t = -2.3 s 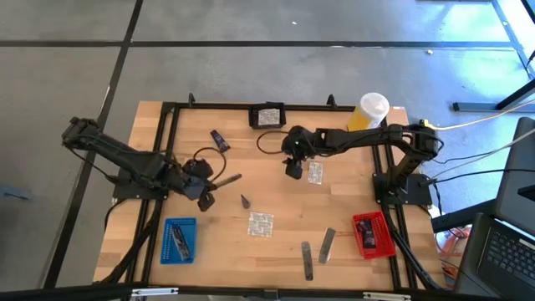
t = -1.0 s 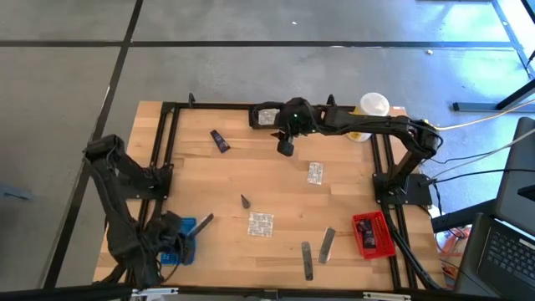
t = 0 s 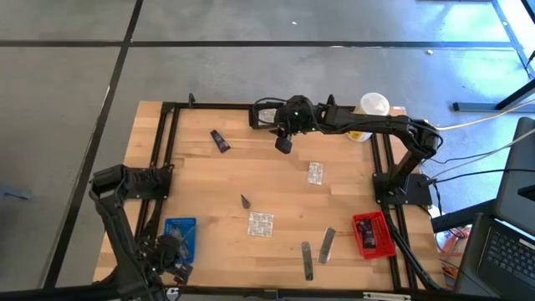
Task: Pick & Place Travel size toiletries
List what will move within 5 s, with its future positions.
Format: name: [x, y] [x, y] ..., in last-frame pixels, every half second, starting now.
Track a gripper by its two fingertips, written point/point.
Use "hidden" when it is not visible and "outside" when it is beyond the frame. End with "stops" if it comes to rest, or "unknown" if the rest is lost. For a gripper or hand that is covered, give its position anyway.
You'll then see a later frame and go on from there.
robot's left gripper: [174, 250]/[174, 250] [173, 246]/[173, 247] [173, 246]/[176, 247] [173, 241]/[179, 245] [198, 216]/[204, 222] [209, 183]/[214, 190] [207, 146]/[213, 153] [210, 139]/[214, 146] [224, 139]/[227, 148] [247, 158]/[246, 165] [238, 177]/[237, 184]
robot's right gripper: [270, 131]/[272, 125] [269, 131]/[271, 124] [268, 130]/[270, 124] [268, 131]/[271, 123] [270, 146]/[272, 139] [276, 174]/[276, 169] [276, 199]/[275, 196] [280, 219]/[280, 217] [287, 232]/[287, 231] [292, 238]/[292, 237] [292, 231]/[292, 230]

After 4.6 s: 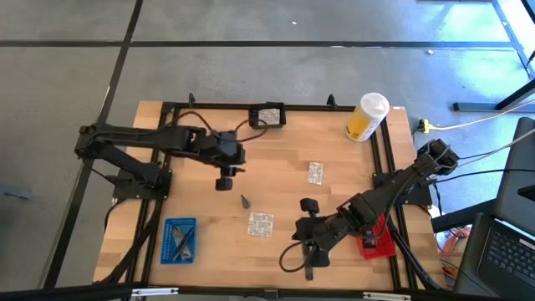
small dark tube: [245, 201] [245, 201] [245, 201] [245, 201] [245, 201] [247, 201] [262, 199] [273, 196] [276, 193] [284, 192] [311, 201]
robot's left gripper: [245, 163]/[244, 170] [236, 183]/[234, 189] [239, 190]/[236, 196] [240, 191]/[237, 196] [244, 194]/[240, 199] [243, 198]/[242, 198] [256, 197]/[256, 198] [271, 192]/[271, 192] [272, 192]/[272, 192] [269, 185]/[267, 191] [260, 164]/[260, 174]
robot's right gripper: [293, 238]/[293, 237] [292, 231]/[292, 230] [292, 230]/[292, 228] [291, 228]/[291, 227] [291, 228]/[291, 227] [290, 224]/[290, 223] [283, 207]/[283, 203] [275, 199]/[277, 188] [275, 194]/[276, 190] [284, 184]/[284, 184] [309, 192]/[309, 192]

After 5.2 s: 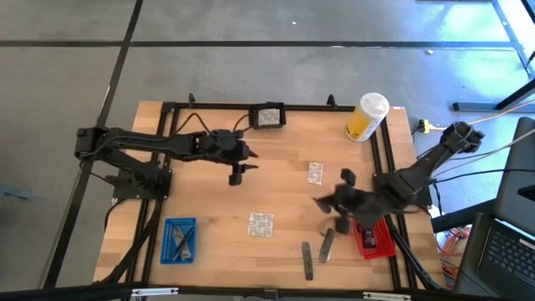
small dark tube: [322, 205] [334, 216] [346, 228] [356, 237] [360, 237] [362, 237] [363, 237] [363, 237] [364, 239] [372, 246] [380, 244]
robot's right gripper: [320, 200]/[320, 200] [339, 213]/[339, 213] [349, 221]/[349, 221] [357, 227]/[357, 227] [362, 226]/[362, 226] [362, 225]/[362, 225] [363, 227]/[363, 227] [363, 227]/[363, 227] [363, 227]/[363, 227] [369, 238]/[369, 238] [373, 229]/[373, 229]

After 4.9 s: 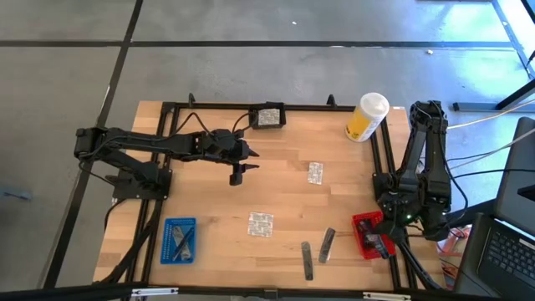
small dark tube: [379, 246] [382, 237] [381, 233] stops
robot's right gripper: [372, 232]/[372, 232] [380, 220]/[380, 220] [373, 216]/[373, 216] [374, 217]/[374, 217] [374, 219]/[374, 219] [374, 219]/[374, 219] [375, 220]/[375, 220] [374, 222]/[375, 221] [373, 223]/[376, 221] [375, 224]/[377, 223] [369, 218]/[370, 218]

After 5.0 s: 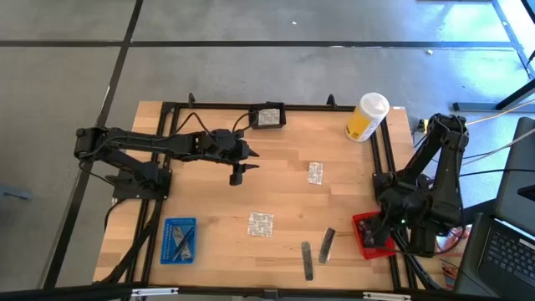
small silver blister pack: [315, 173] [315, 173] [315, 173] [315, 173] [315, 173] [315, 173] [315, 173] [315, 173] [313, 174] hidden [303, 178]
robot's right gripper: [369, 218]/[370, 218] [337, 193]/[337, 193] [319, 194]/[319, 194] [315, 179]/[315, 179] [311, 157]/[312, 156] [305, 163]/[312, 158] [306, 166]/[316, 161] [309, 169]/[316, 165] [311, 168]/[314, 166] [312, 169]/[312, 169] [303, 169]/[303, 169]

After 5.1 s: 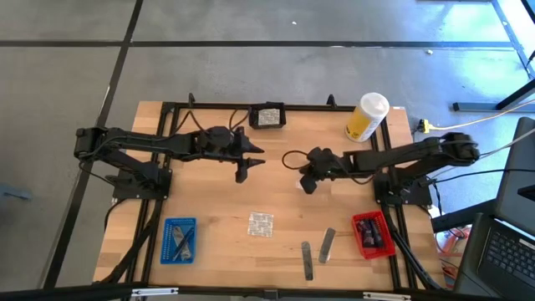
small silver blister pack: [303, 178] [296, 180] [293, 184] [292, 173] [293, 166] [293, 160] [291, 157] [287, 156] [290, 156] [285, 141] [274, 116]
robot's left gripper: [264, 153]/[265, 162] [266, 151]/[267, 160] [275, 167]/[275, 174] [285, 170]/[284, 177] [287, 162]/[287, 168] [287, 158]/[288, 164] [287, 158]/[288, 164] [287, 162]/[287, 162] [287, 163]/[287, 163] [285, 149]/[285, 149] [266, 115]/[266, 115]
robot's right gripper: [300, 171]/[300, 171] [292, 172]/[292, 172] [289, 178]/[289, 178] [290, 167]/[290, 167] [292, 161]/[292, 161] [292, 154]/[292, 154] [290, 151]/[290, 151] [287, 151]/[287, 151] [295, 153]/[300, 145] [302, 155]/[309, 144] [305, 149]/[310, 142]

